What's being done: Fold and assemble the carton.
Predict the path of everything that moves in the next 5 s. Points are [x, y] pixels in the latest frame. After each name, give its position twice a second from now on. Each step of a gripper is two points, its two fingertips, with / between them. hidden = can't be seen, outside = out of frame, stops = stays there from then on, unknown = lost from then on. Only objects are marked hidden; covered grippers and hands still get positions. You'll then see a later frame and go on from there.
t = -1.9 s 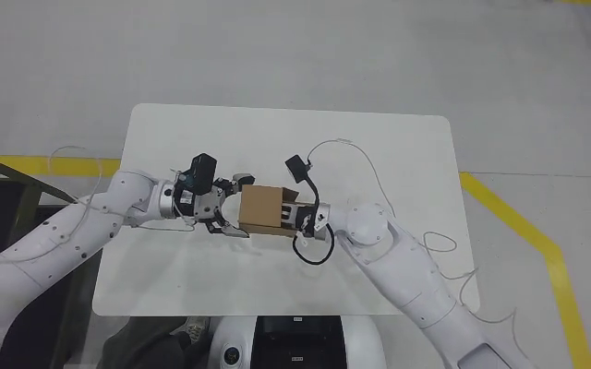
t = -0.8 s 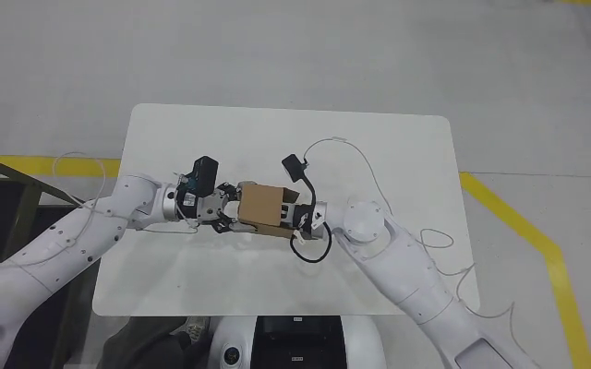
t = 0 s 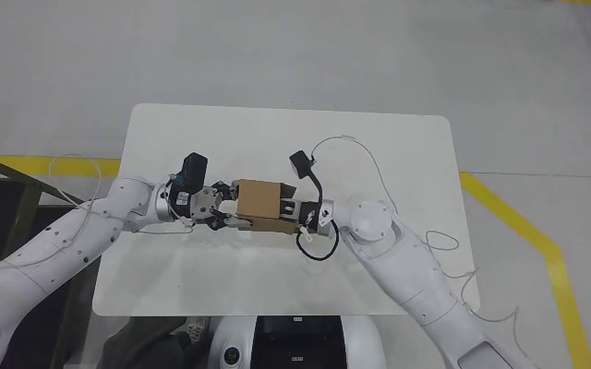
brown cardboard carton: [264, 207] [259, 202] [254, 196] [250, 192] [246, 188] [247, 193] [250, 197] [253, 203] [253, 208] [251, 202] [245, 190]
robot's left gripper: [255, 188]/[251, 226] [249, 185]/[246, 223] [237, 175]/[235, 213] [225, 165]/[226, 202] [231, 171]/[230, 209] [234, 178]/[232, 217] [234, 178]/[231, 217] [239, 186]/[234, 226] [239, 186]/[234, 227] [238, 184]/[234, 224] [227, 168]/[225, 209]
robot's right gripper: [243, 202]/[248, 206] [251, 197]/[255, 202] [275, 184]/[277, 190] [272, 204]/[273, 206] [264, 194]/[266, 197] [256, 196]/[259, 199] [286, 174]/[285, 179] [281, 161]/[280, 169] [266, 187]/[267, 193] [266, 181]/[267, 187] [317, 173]/[315, 186]

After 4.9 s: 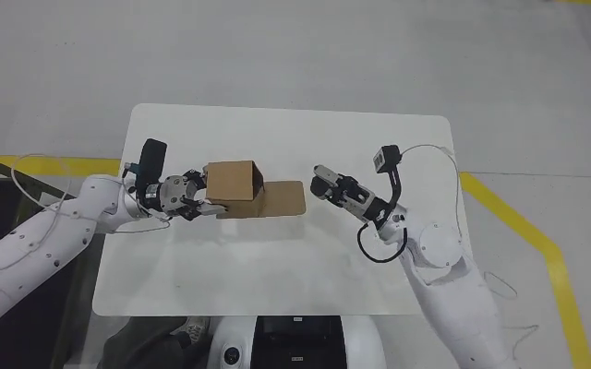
brown cardboard carton: [246, 191] [243, 184] [242, 196] [243, 198] [242, 196] [244, 195] [245, 196] [244, 196] [244, 195] [244, 195] [260, 198]
robot's left gripper: [229, 172]/[227, 211] [225, 165]/[223, 207] [230, 179]/[228, 219] [234, 182]/[231, 221] [234, 178]/[231, 218] [233, 176]/[232, 218] [237, 179]/[238, 220] [239, 178]/[240, 218] [239, 179]/[241, 217] [237, 178]/[240, 215] [261, 185]/[265, 220]
robot's right gripper: [316, 168]/[314, 179] [298, 188]/[297, 200] [283, 188]/[284, 197] [273, 192]/[276, 200] [268, 191]/[272, 198] [264, 191]/[270, 197] [264, 190]/[270, 195] [267, 183]/[273, 189] [262, 185]/[268, 191] [289, 167]/[295, 179] [318, 175]/[320, 184]

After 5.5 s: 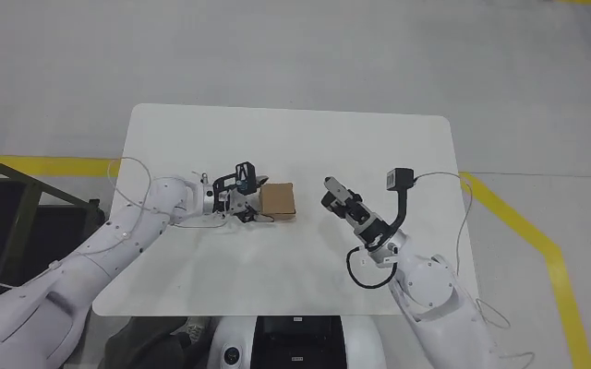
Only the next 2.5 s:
robot's left gripper: [266, 178]/[271, 224] [256, 175]/[258, 227] [218, 156]/[230, 206] [175, 139]/[195, 183] [144, 127]/[168, 167] [143, 126]/[167, 166]
robot's right gripper: [328, 181]/[326, 189] [328, 177]/[327, 185] [342, 172]/[354, 176] [367, 178]/[398, 175] [381, 178]/[432, 172] [381, 179]/[433, 171]

